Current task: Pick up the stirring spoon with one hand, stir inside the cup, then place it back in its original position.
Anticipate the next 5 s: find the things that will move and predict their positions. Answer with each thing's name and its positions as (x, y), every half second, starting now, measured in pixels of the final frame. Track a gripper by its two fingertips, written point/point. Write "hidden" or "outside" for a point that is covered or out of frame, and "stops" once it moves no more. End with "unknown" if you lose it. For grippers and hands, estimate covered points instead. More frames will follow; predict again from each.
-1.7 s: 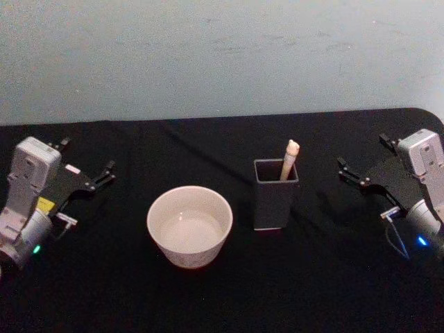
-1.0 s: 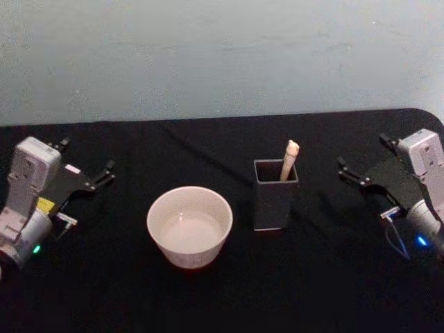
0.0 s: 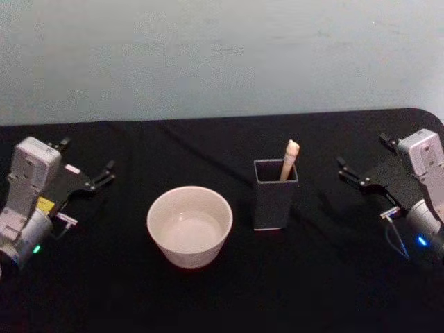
metal spoon with cream handle: (284, 178) (284, 178) (284, 178) (284, 178) (284, 178) (284, 178) (284, 178) (284, 177) (284, 176) (281, 172) (284, 142)
robot's right gripper: (343, 161)/(383, 139) (341, 163)/(380, 141) (325, 177)/(360, 156) (294, 174)/(327, 154) (277, 161)/(310, 143) (269, 154)/(302, 137) (269, 154)/(302, 137) (276, 150)/(295, 140) (283, 147)/(290, 144) (278, 141)/(286, 136) (285, 106)/(293, 101)

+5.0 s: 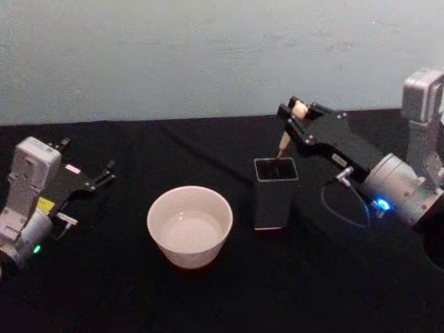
metal spoon with cream handle: (284, 142) (253, 152) (222, 163) (201, 180) (194, 193) (197, 197) (202, 208) (198, 220) (185, 204) (193, 193) (200, 203)
robot's right gripper: (285, 106)/(293, 101) (275, 81)/(283, 75) (221, 121)/(228, 112) (193, 156)/(199, 146) (184, 174)/(189, 164) (184, 174)/(190, 164) (202, 184)/(207, 175) (186, 204)/(191, 194) (176, 176)/(182, 167) (184, 168)/(190, 159) (203, 173)/(209, 163)

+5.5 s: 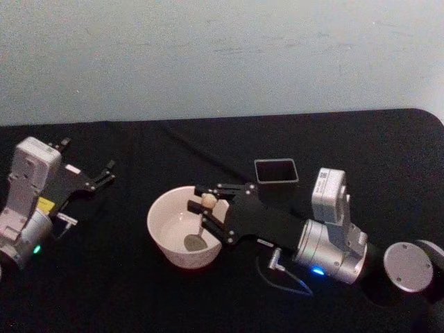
metal spoon with cream handle: (201, 223) (190, 207) (202, 193) (211, 204) (191, 221) (192, 206) (200, 201) (214, 203) (197, 225) (196, 208) (194, 191)
robot's right gripper: (191, 202)/(196, 192) (178, 180)/(184, 171) (194, 164)/(200, 155) (205, 182)/(211, 173) (181, 197)/(187, 188) (182, 174)/(189, 166) (193, 168)/(200, 160) (207, 177)/(213, 169) (187, 202)/(193, 192) (175, 177)/(182, 168) (187, 164)/(193, 156)

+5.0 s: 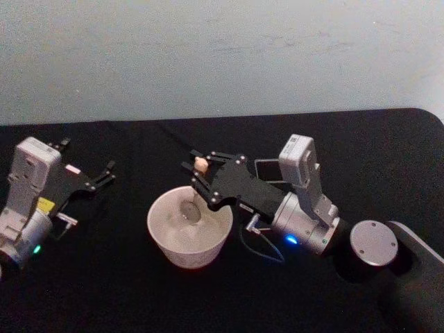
metal spoon with cream handle: (194, 191) (209, 167) (233, 135) (273, 121) (284, 134) (283, 153) (281, 167) (278, 180) (278, 183) (280, 184) (282, 182)
robot's right gripper: (187, 164)/(193, 156) (197, 149)/(204, 140) (234, 100)/(241, 91) (279, 87)/(287, 79) (283, 100)/(292, 93) (280, 120)/(288, 114) (277, 138)/(285, 133) (275, 151)/(283, 146) (274, 155)/(282, 150) (273, 155)/(282, 149) (264, 159)/(289, 144)

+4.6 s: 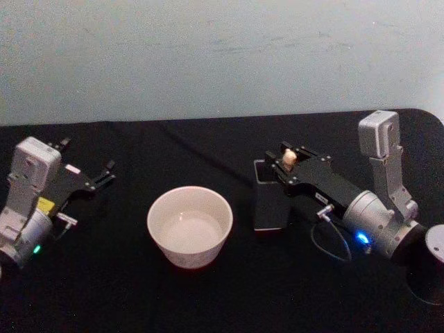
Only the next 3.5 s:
robot's right gripper: (271, 156)/(284, 148) (262, 160)/(291, 143) (262, 156)/(297, 135) (308, 110)/(350, 96) (311, 157)/(350, 144) stops

